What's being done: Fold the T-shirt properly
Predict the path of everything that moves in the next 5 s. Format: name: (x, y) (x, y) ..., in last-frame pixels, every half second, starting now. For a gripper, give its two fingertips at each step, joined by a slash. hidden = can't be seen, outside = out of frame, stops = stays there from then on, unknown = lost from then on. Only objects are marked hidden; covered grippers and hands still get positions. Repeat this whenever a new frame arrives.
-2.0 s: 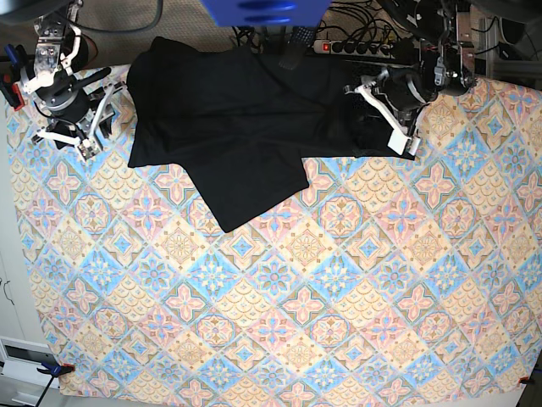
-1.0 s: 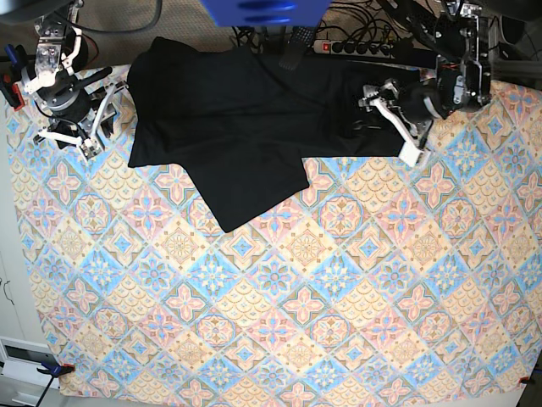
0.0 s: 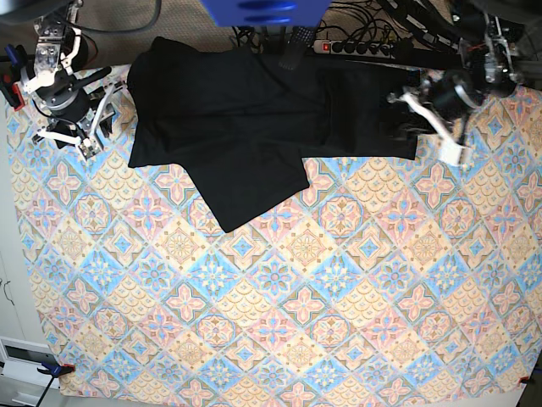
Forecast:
robot's left gripper: (390, 126)/(382, 125) (438, 120)/(437, 120) (438, 105)/(437, 105) (438, 104)/(437, 104) (431, 103)/(430, 104) (430, 103)/(429, 103) (428, 102)/(428, 102) stops
robot's right gripper: (104, 124)/(87, 134) (106, 123)/(88, 133) (107, 117)/(89, 127) (105, 109)/(87, 119) (104, 108)/(87, 118) (109, 107)/(91, 117) (109, 106)/(91, 116) (141, 116)/(119, 124) (147, 130)/(125, 138) (182, 163)/(162, 176) (214, 166)/(196, 178)

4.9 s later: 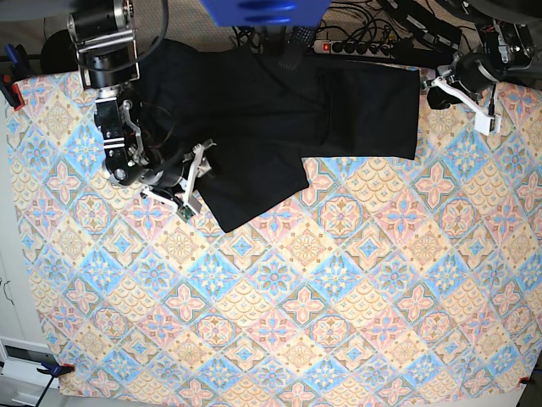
black T-shirt: (257, 121) (257, 121) (257, 121) (257, 121) (257, 121) (261, 116) (264, 110) (266, 106) stops
robot's right gripper: (210, 161)/(191, 174) (216, 174)/(197, 184) (214, 176)/(195, 188) (215, 177)/(196, 187) (221, 175)/(211, 182) (227, 160)/(225, 163) (207, 139)/(205, 141) (187, 81)/(185, 84) (180, 104)/(166, 116) (124, 101)/(102, 112) (147, 118)/(126, 127)

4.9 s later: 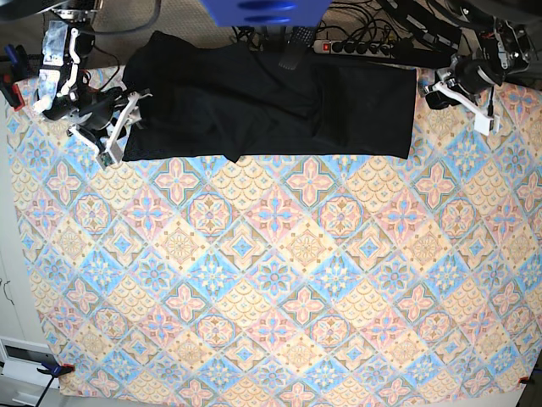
black T-shirt: (263, 103) (263, 103) (263, 103) (266, 104) (263, 111) (236, 140) (227, 148) (263, 138) (290, 131) (301, 133) (307, 136)
robot's left gripper: (428, 100)/(427, 100) (428, 100)/(427, 100) (428, 104)/(428, 104) (428, 105)/(428, 106) (429, 109)/(428, 109) (430, 124)/(430, 124) (430, 121)/(429, 121) stops
robot's right gripper: (145, 113)/(124, 122) (151, 114)/(123, 125) (154, 97)/(127, 106) (175, 92)/(153, 103) (177, 107)/(174, 108) (141, 163)/(139, 164) (129, 171)/(126, 173) (214, 155)/(212, 158) (283, 142)/(282, 145) (321, 135)/(321, 139) (325, 103)/(326, 124)

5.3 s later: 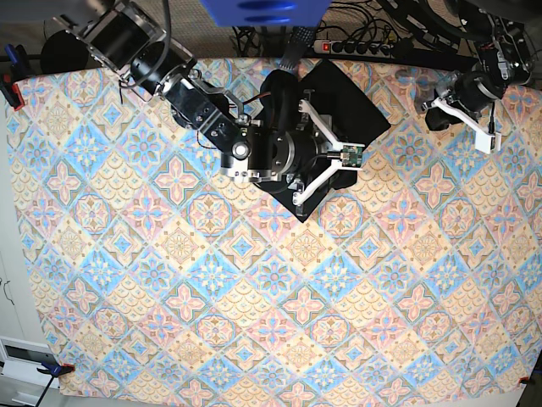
robot's left gripper: (427, 120)/(426, 120) (427, 120)/(426, 120) (426, 120)/(426, 120) (427, 119)/(426, 119) (420, 109)/(419, 109) (423, 110)/(422, 110) (426, 116)/(425, 116) (427, 119)/(426, 119) (405, 100)/(404, 100) (351, 87)/(350, 86) (385, 103)/(384, 103)
robot's right gripper: (332, 137)/(330, 160) (324, 178)/(318, 202) (304, 167)/(302, 174) (378, 105)/(379, 111) (316, 172)/(315, 179) (267, 126)/(266, 133) (279, 100)/(279, 106) (329, 94)/(330, 100) (314, 168)/(314, 176) (319, 181)/(318, 187) (309, 172)/(308, 177)

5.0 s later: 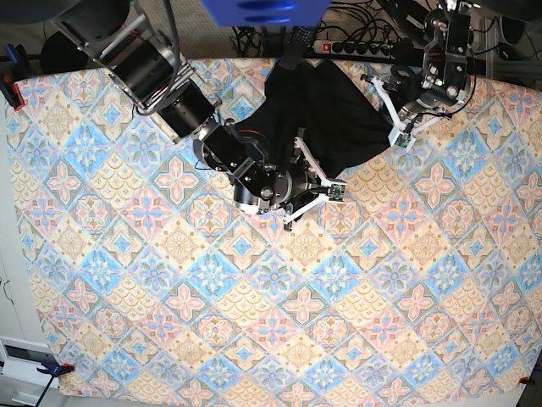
black T-shirt: (307, 136) (301, 136) (296, 136) (296, 136) (312, 135) (319, 134) (313, 135) (310, 136) (310, 136) (307, 142) (294, 158)
robot's left gripper: (385, 103)/(384, 103) (390, 166)/(389, 166) (406, 171)/(405, 171) (312, 119)/(312, 118) (326, 103)/(325, 103) (385, 127)/(385, 127) (391, 169)/(390, 168) (363, 88)/(362, 88) (359, 74)/(358, 74) (381, 131)/(380, 131) (340, 196)/(339, 196)
robot's right gripper: (309, 172)/(308, 177) (278, 201)/(276, 207) (265, 200)/(262, 205) (258, 201)/(255, 206) (260, 192)/(258, 197) (255, 179)/(253, 185) (230, 163)/(228, 168) (229, 192)/(227, 197) (245, 192)/(243, 197) (232, 155)/(230, 161) (209, 127)/(207, 132)

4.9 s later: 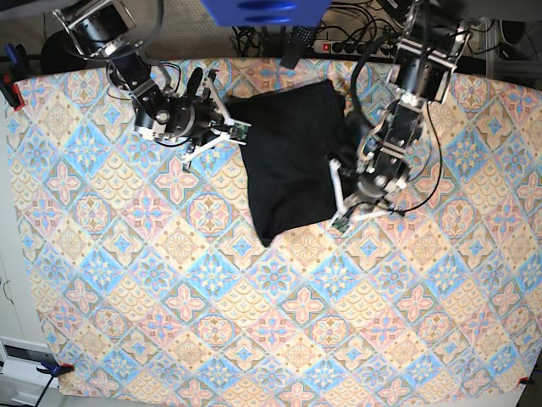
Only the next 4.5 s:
black T-shirt: (296, 158) (285, 159) (285, 159) (253, 171) (220, 183) (182, 191) (161, 193) stops
robot's left gripper: (352, 185)/(352, 184) (351, 220)/(350, 220) (446, 183)/(445, 183) (470, 153)/(469, 153) (470, 154)/(470, 154) (468, 156)/(467, 157) (467, 156)/(466, 157) (467, 156)/(466, 157) (452, 152)/(451, 153) (446, 152)/(445, 153)
robot's right gripper: (216, 124)/(214, 129) (202, 127)/(202, 128) (318, 127)/(318, 129) (339, 124)/(338, 125) (275, 146)/(275, 147) (208, 161)/(208, 162) (183, 148)/(183, 149) (174, 184)/(173, 185) (170, 222)/(169, 223) (168, 213)/(158, 227)

